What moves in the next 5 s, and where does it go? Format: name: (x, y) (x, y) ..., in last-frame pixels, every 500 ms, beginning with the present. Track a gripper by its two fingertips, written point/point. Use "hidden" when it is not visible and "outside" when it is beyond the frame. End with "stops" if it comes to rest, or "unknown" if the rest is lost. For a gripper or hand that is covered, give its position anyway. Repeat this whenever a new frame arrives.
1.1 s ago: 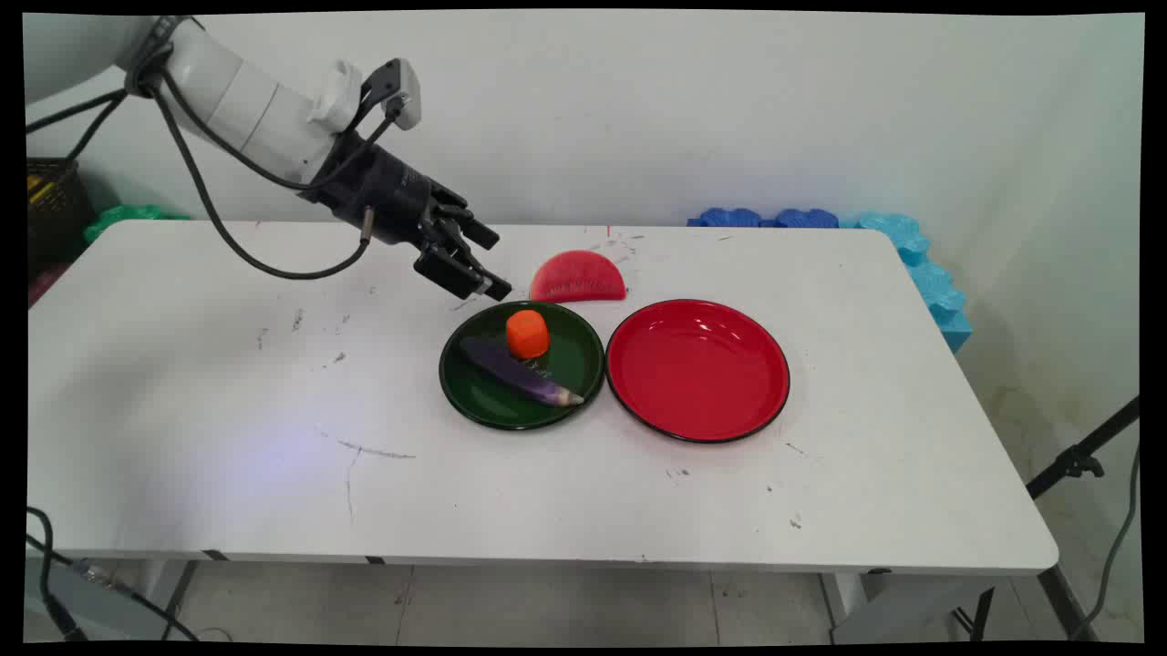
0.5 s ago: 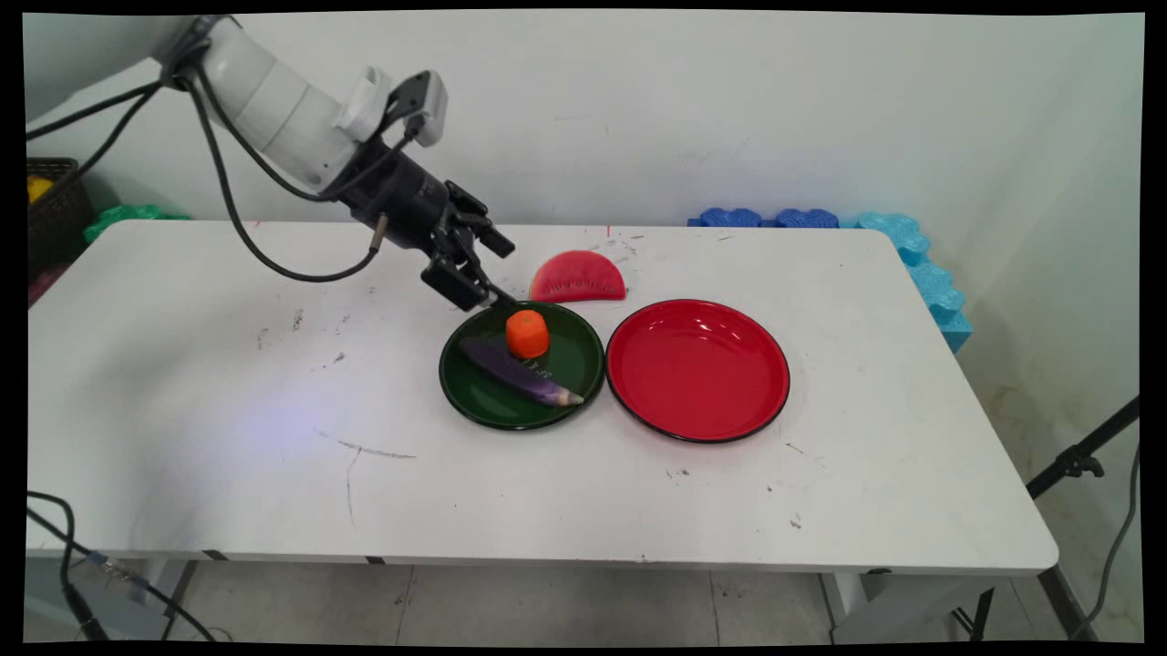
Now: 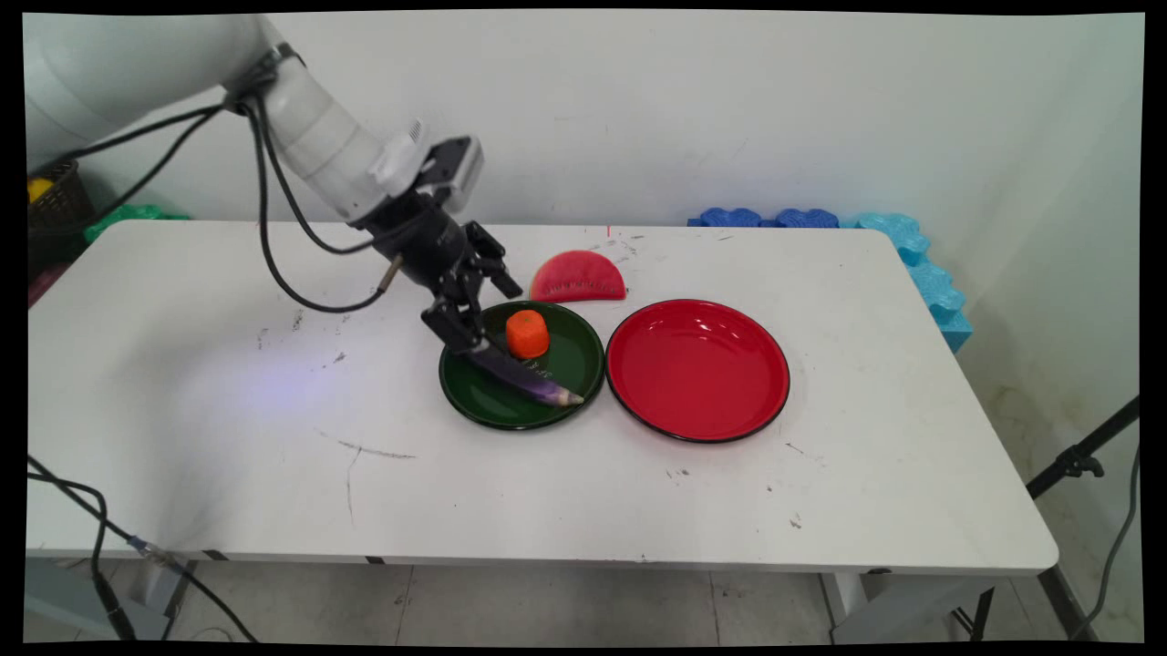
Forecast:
purple eggplant: (520, 374) (520, 374) (520, 374) (520, 374) (522, 380) (526, 381) (530, 369) (546, 349) (566, 340) (576, 381) (579, 439)
robot gripper: (474, 350)/(516, 293) (469, 378)/(512, 323) (481, 399)/(522, 344) (494, 404)/(532, 361) (507, 396)/(522, 372) (512, 397)/(524, 374) (518, 386)/(531, 362) (539, 366)/(549, 342) (567, 358)/(573, 333) (581, 401)/(583, 374) (583, 460)/(583, 433)

